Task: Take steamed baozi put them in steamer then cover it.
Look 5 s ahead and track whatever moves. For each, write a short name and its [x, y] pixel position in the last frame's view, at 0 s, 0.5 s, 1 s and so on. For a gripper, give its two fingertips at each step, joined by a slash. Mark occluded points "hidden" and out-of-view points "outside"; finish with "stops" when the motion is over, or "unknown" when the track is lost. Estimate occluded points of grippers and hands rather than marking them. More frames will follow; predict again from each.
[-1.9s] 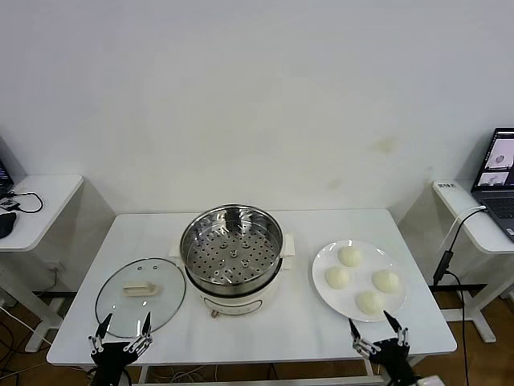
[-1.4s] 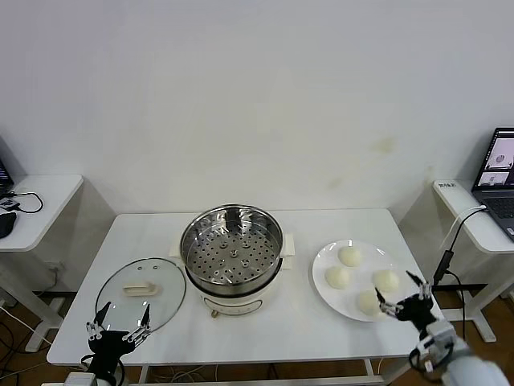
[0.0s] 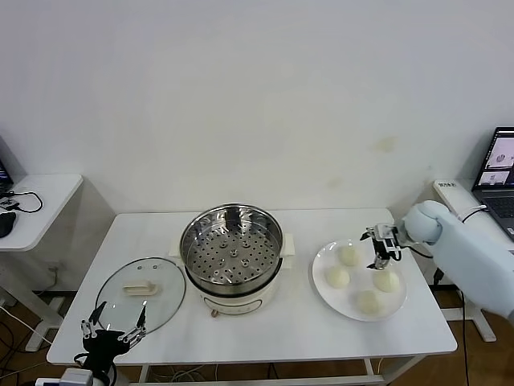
white baozi: [349, 256] [349, 256] [349, 256] [349, 256] [352, 251] [331, 221] [301, 199] [253, 211] [235, 223] [230, 226] [229, 227]
robot's left gripper: [105, 303]/[143, 308] [103, 303]/[141, 307] [103, 303]/[141, 308] [103, 303]/[142, 308] [105, 301]/[143, 306] [109, 297]/[148, 302] [104, 296]/[143, 302] [98, 297]/[138, 302] [98, 294]/[138, 299] stops
robot's right gripper: [363, 243]/[368, 269] [359, 246]/[367, 271] [354, 246]/[361, 270] [352, 250]/[357, 267] [355, 240]/[360, 257] [346, 206]/[351, 225] [294, 186]/[302, 206] [242, 205]/[254, 222] [230, 217]/[244, 230] [223, 219]/[240, 230] [228, 209]/[251, 226]

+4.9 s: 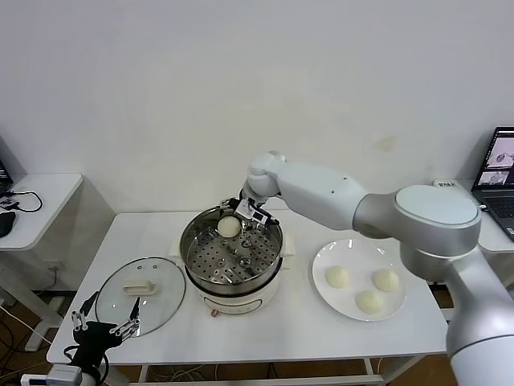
white baozi: [337, 277] [337, 277] [337, 277] [337, 277] [337, 276] [338, 275] [339, 273] [327, 251] [303, 211] [251, 215] [218, 235]
robot's left gripper: [96, 293]/[136, 298] [91, 288]/[132, 293] [89, 282]/[129, 287] [87, 282]/[127, 288] [83, 286]/[123, 291] [83, 286]/[123, 290] [82, 285]/[123, 290] [82, 281]/[123, 286] [85, 276]/[125, 282] [76, 273]/[118, 278] [75, 270]/[117, 275]
robot's right gripper: [224, 214]/[248, 230] [255, 192]/[274, 215] [323, 210]/[335, 238] [347, 247]/[356, 276] [340, 261]/[348, 288] [337, 265]/[343, 290] [340, 268]/[344, 285] [342, 245]/[346, 262] [309, 194]/[312, 213] [244, 206]/[247, 225] [217, 229]/[218, 247]

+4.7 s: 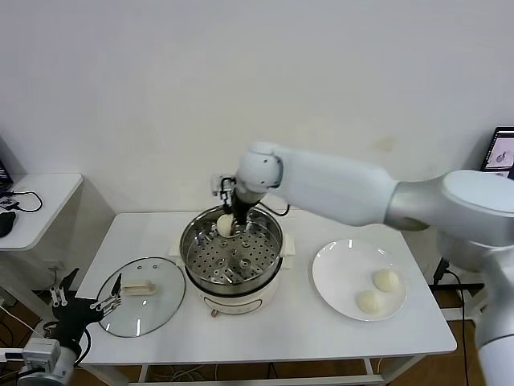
white baozi: [228, 224] [210, 244] [206, 251] stops
white baozi: [369, 302] [369, 302] [369, 302] [369, 302] [369, 302] [369, 302] [369, 302] [369, 302] [369, 301] [372, 295] [359, 262]
robot's left gripper: [76, 271]/[118, 275] [75, 270]/[117, 275] [75, 270]/[117, 275] [75, 268]/[117, 273] [82, 269]/[124, 275] [85, 272]/[127, 278] [85, 278]/[126, 284] stops
robot's right gripper: [228, 217]/[229, 236] [212, 235]/[212, 254] [209, 235]/[209, 260] [235, 214]/[240, 242] [309, 212]/[319, 242] [366, 253]/[377, 283] [379, 281]/[390, 311] [371, 285]/[381, 314] [367, 289]/[375, 313] [372, 289]/[378, 308] [365, 253]/[370, 272]

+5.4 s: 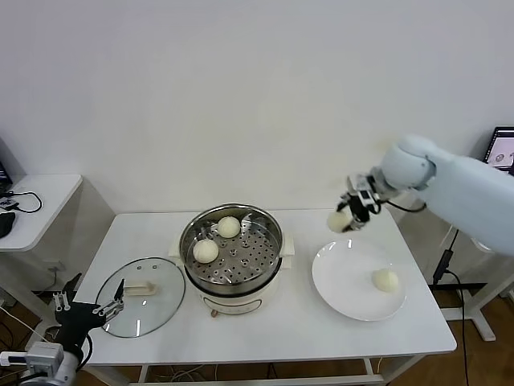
white baozi: [339, 221] [275, 210] [234, 240] [230, 264] [232, 270] stops
robot's left gripper: [79, 275]/[121, 280] [71, 273]/[114, 277] [65, 275]/[109, 278] [66, 276]/[109, 280] [66, 277]/[109, 280] [65, 273]/[109, 277] [64, 267]/[108, 272] [67, 264]/[110, 270] [69, 268]/[111, 273] [68, 273]/[110, 278] [68, 272]/[111, 278]
robot's right gripper: [335, 209]/[340, 228] [269, 203]/[277, 221] [230, 235]/[242, 251] [224, 258]/[241, 270] [224, 263]/[245, 275] [227, 242]/[254, 259] [267, 209]/[287, 234] [347, 213]/[356, 242] [382, 243]/[390, 271] [385, 261]/[392, 287] [387, 269]/[392, 293]

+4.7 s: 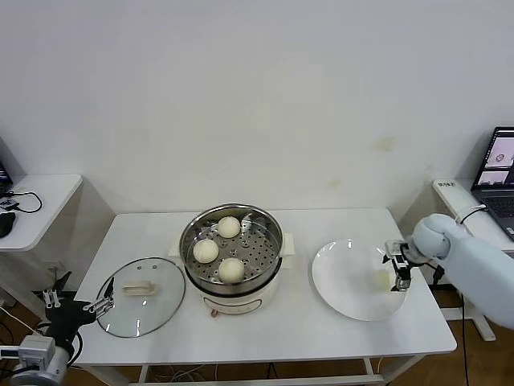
white baozi: [386, 280] [385, 279] [385, 274] [371, 252] [317, 222] [270, 220] [253, 235] [253, 244] stops
robot's left gripper: [68, 273]/[110, 278] [68, 272]/[111, 277] [67, 271]/[109, 276] [69, 267]/[111, 272] [68, 267]/[110, 272] [65, 266]/[107, 271] [64, 266]/[106, 270] [63, 266]/[106, 271] [66, 263]/[108, 268] [72, 261]/[114, 266] [83, 263]/[123, 268]
robot's right gripper: [387, 265]/[393, 292] [386, 269]/[391, 292] [385, 268]/[389, 286] [374, 237]/[378, 255] [317, 199]/[321, 219] [266, 211]/[268, 231] [258, 228]/[258, 247] [256, 224]/[256, 251] [260, 207]/[257, 236] [275, 195]/[261, 223] [333, 194]/[303, 211]

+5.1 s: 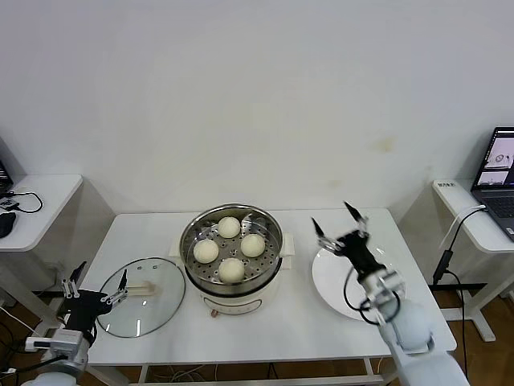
glass lid with cream handle: [141, 298] [141, 298] [141, 298] [141, 298] [141, 298] [141, 298] [141, 298] [141, 295] [139, 295] [132, 294] [109, 289]
robot's left gripper: [83, 263]/[123, 270] [90, 273]/[116, 292] [121, 281]/[132, 303] [125, 273]/[132, 294] [127, 266]/[133, 287] [130, 262]/[135, 283] [131, 259]/[136, 279] [133, 265]/[136, 278] [136, 270]/[136, 273] [129, 267]/[130, 269] [93, 258]/[94, 260]
robot's right gripper: [349, 204]/[317, 217] [409, 253]/[373, 256] [428, 276]/[390, 276] [438, 284]/[399, 283] [439, 288]/[400, 287] [439, 290]/[400, 289] [437, 291]/[398, 291] [435, 292]/[397, 291] [433, 292]/[395, 291] [431, 290]/[392, 291] [420, 284]/[383, 286]

